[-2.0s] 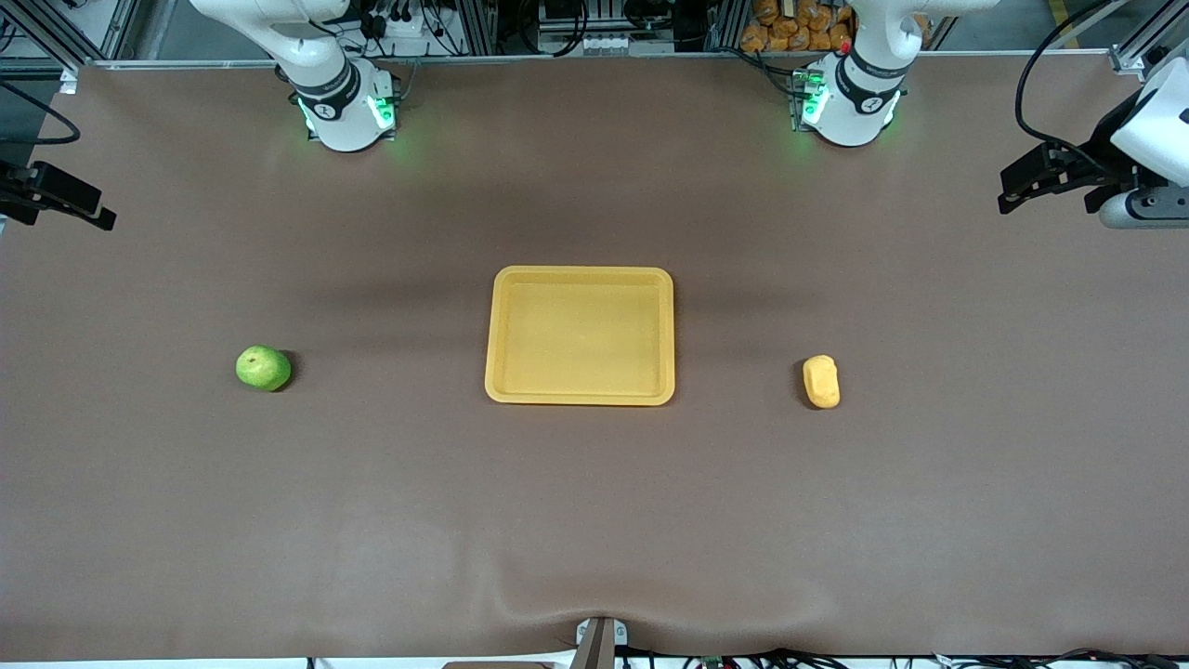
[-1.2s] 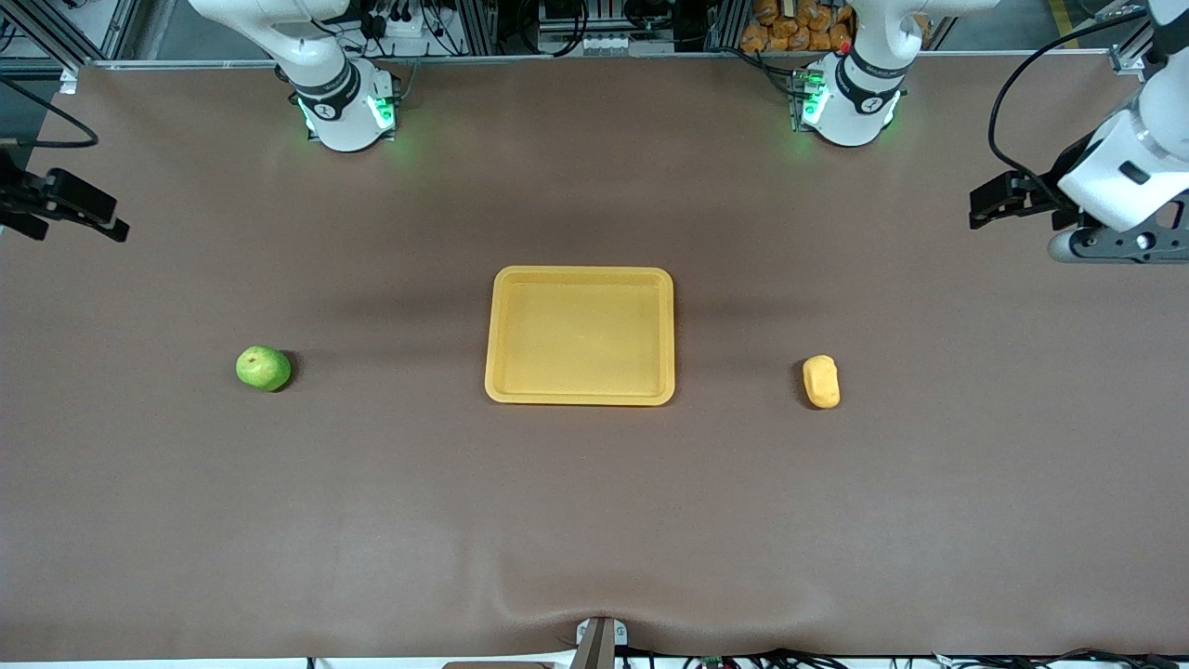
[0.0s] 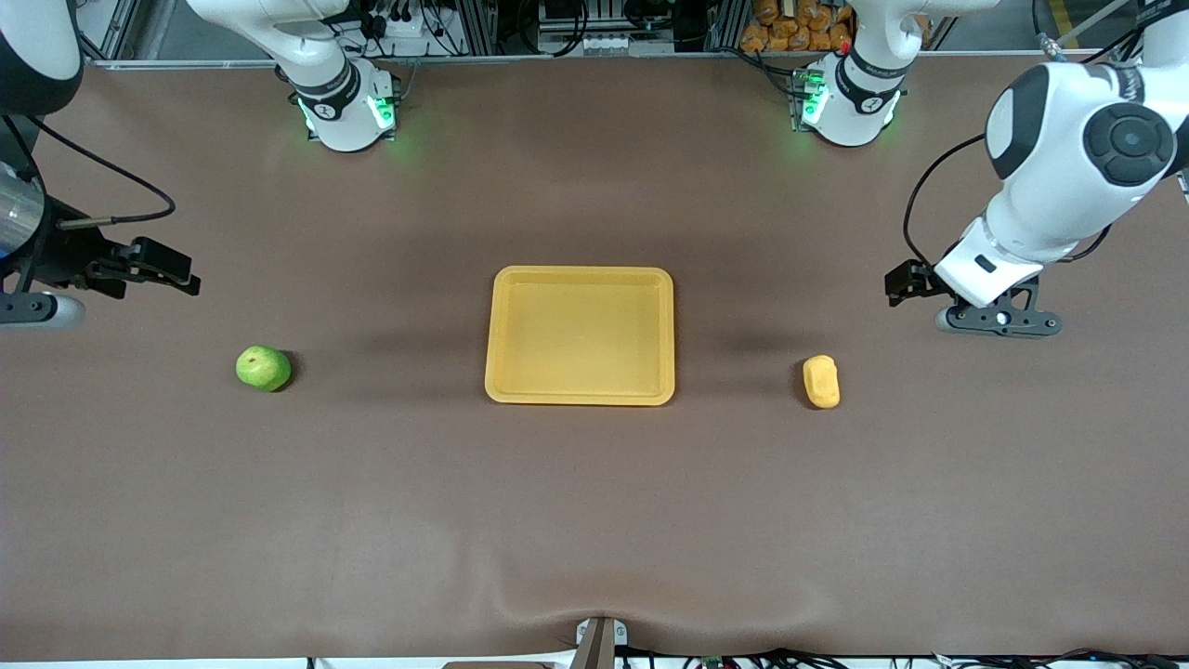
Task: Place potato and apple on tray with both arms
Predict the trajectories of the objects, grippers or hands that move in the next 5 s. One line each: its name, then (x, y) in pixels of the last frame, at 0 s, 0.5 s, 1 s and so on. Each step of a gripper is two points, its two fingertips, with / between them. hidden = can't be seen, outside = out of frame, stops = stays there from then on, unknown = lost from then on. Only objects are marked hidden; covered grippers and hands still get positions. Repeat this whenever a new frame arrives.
yellow potato: (821, 381) (821, 381) (821, 381) (821, 381) (821, 381) (821, 381) (819, 382) (809, 383) (775, 379) (718, 363) (679, 344)
robot's left gripper: (899, 306)/(963, 310) (867, 341)/(927, 346) (841, 364)/(896, 364) (826, 378)/(876, 374) (815, 380)/(863, 375) (807, 385)/(854, 380) (807, 389)/(839, 386) (801, 389)/(828, 387) (766, 388)/(794, 389) (709, 367)/(738, 371) (663, 341)/(692, 345)
robot's right gripper: (126, 290)/(195, 286) (112, 355)/(178, 356) (126, 411)/(181, 420) (145, 419)/(200, 427) (144, 419)/(198, 427) (144, 418)/(199, 426) (151, 415)/(205, 423) (176, 412)/(227, 413) (200, 391)/(247, 393) (226, 367)/(272, 370) (240, 362)/(285, 364)

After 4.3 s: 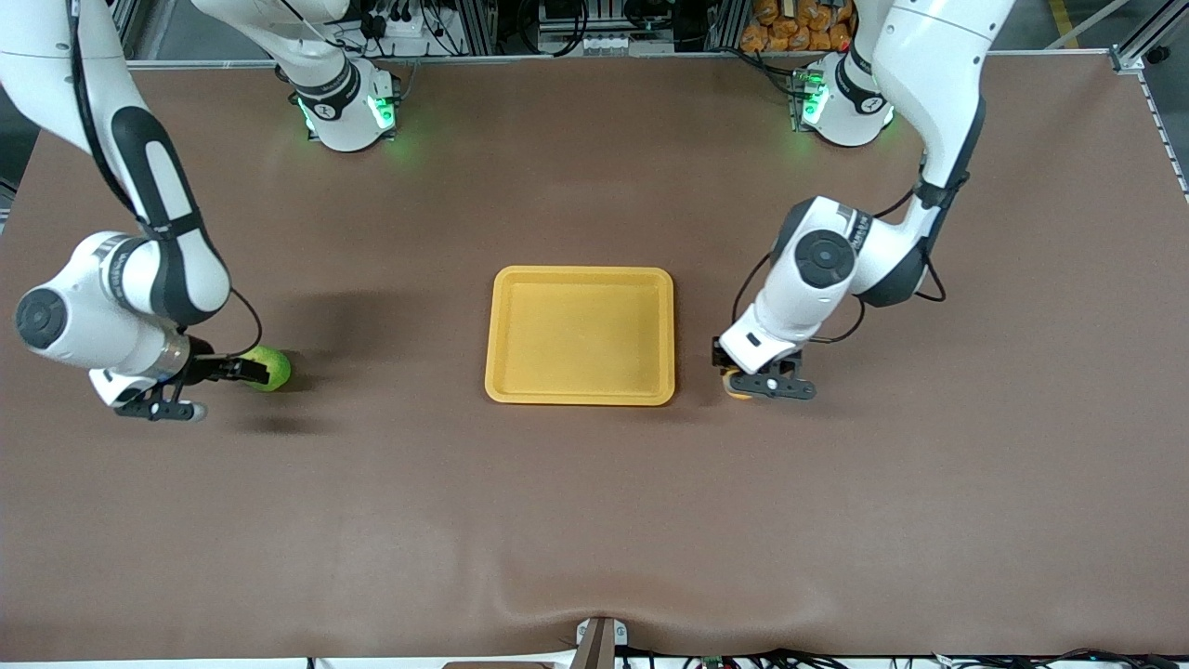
green apple: (264, 368) (264, 368) (295, 367) (326, 365) (366, 360) (469, 329) (512, 315) (521, 315) stops
yellow potato: (739, 374) (684, 346) (671, 342) (659, 338) (648, 335) stops
robot's left gripper: (729, 376)/(758, 380) (678, 348)/(707, 352) (648, 337)/(676, 341) (633, 337)/(661, 339) (630, 339)/(657, 340) (638, 339)/(664, 340) (630, 341)/(668, 340) (648, 350)/(701, 343) (766, 360)/(830, 343) (891, 339)/(963, 320) (990, 261)/(1078, 251)
robot's right gripper: (216, 376)/(262, 379) (237, 362)/(282, 365) (242, 368)/(281, 370) (266, 378)/(307, 373) (346, 363)/(387, 346) (469, 331)/(504, 301) (487, 330)/(519, 301) (508, 304)/(548, 291) (506, 308)/(547, 306) stops

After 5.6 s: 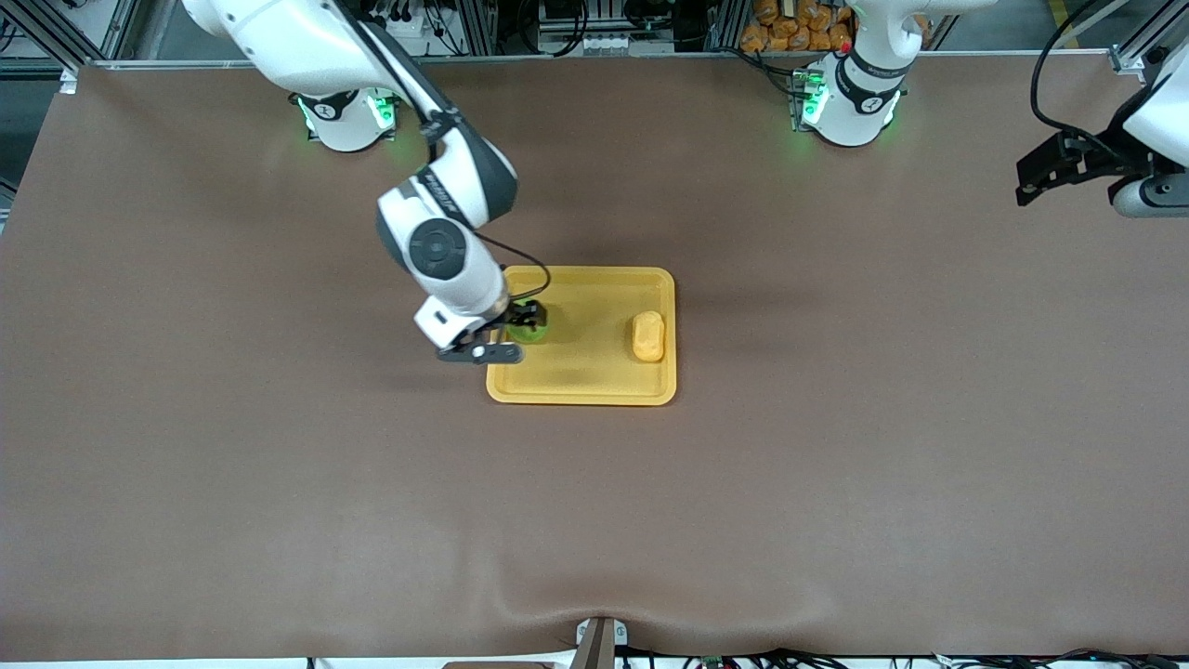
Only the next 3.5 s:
robot's left gripper: (1027, 204)/(1115, 202) (1020, 178)/(1106, 176) (1018, 178)/(1104, 174) (1019, 178)/(1105, 174) (1016, 177)/(1102, 173) (1017, 172)/(1105, 167) stops
robot's right gripper: (479, 326)/(529, 326) (363, 343)/(419, 343) (253, 298)/(316, 299) (149, 262)/(216, 264) (75, 217)/(147, 219) (55, 210)/(128, 213) (51, 205)/(123, 208) (46, 226)/(118, 229)

